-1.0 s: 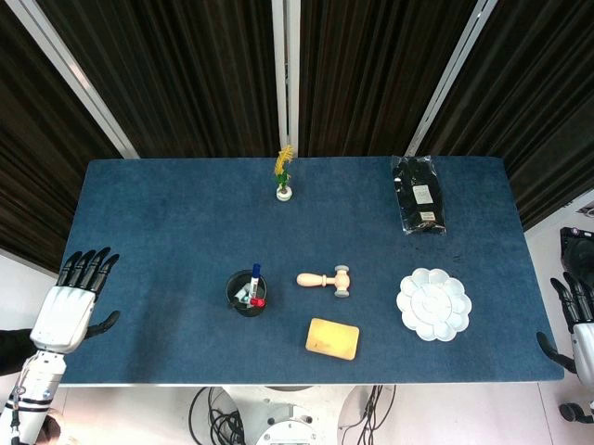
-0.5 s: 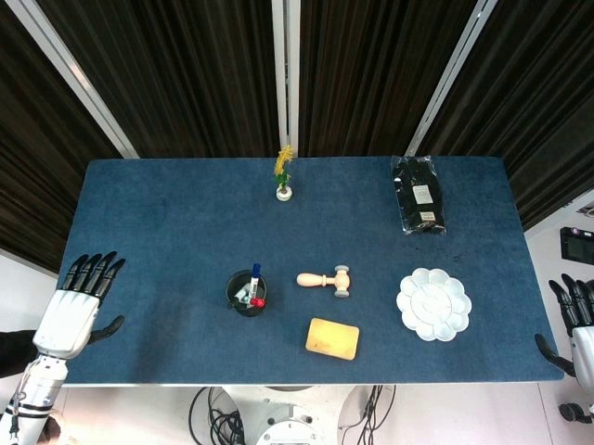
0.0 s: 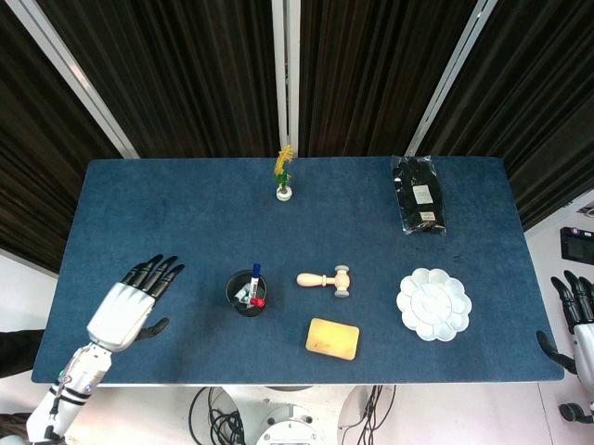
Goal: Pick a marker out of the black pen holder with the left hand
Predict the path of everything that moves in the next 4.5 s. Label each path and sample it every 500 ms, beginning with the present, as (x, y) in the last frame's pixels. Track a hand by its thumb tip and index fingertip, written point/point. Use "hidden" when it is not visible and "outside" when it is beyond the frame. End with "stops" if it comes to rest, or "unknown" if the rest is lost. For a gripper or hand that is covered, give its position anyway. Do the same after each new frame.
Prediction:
white marker with black cap: (239, 295) (239, 295) (239, 295) (239, 295) (239, 295) (239, 295) (240, 294) (237, 279) (218, 255) (213, 249)
left robot hand: (167, 320)/(184, 265) (218, 329)/(239, 288) (228, 313)/(241, 291) (231, 306)/(238, 293) (232, 305)/(238, 294) (233, 304)/(239, 292) (235, 303)/(240, 292) (227, 296)/(233, 288) (206, 270)/(213, 261) (206, 259)/(210, 251)

